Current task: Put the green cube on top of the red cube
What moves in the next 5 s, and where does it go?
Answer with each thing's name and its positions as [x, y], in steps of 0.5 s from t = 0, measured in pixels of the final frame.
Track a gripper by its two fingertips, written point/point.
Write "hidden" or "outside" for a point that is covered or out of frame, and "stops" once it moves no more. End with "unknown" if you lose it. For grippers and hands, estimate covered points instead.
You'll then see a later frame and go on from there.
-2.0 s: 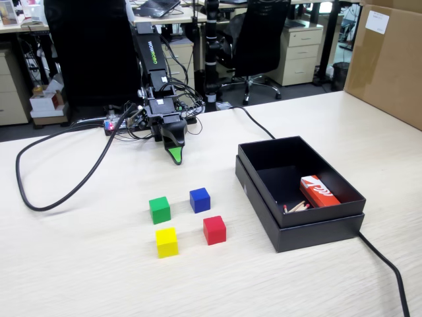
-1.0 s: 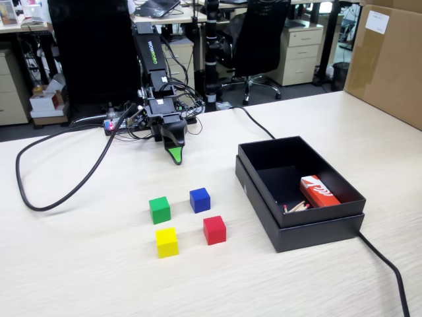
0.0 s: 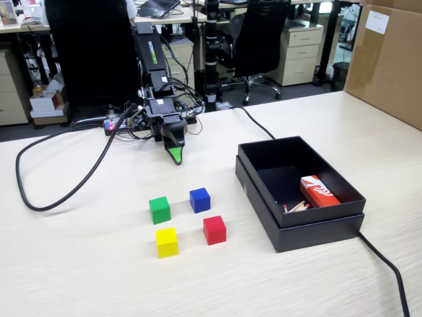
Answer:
green cube: [160, 210] [160, 210] [160, 210] [160, 210] [160, 210] [160, 210] [160, 208] [169, 203] [206, 190] [220, 206] [220, 212]
black robot gripper: [179, 163]/[181, 146] [175, 161]/[178, 152] [168, 160]/[170, 160] [159, 174]/[167, 177] [154, 199]/[163, 209] [156, 209]/[162, 220] [155, 209]/[160, 221] [163, 205]/[167, 217] [198, 193]/[203, 204] [212, 212]/[218, 220] [211, 216]/[218, 223]

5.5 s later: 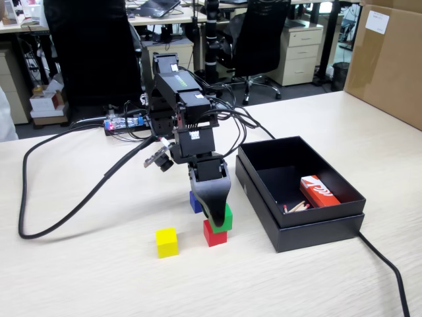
black robot gripper: [211, 220]/[218, 226] [204, 193]/[213, 193] [196, 171]/[205, 167] [185, 158]/[192, 151] [181, 163]/[186, 150] [181, 164]/[184, 147] stops

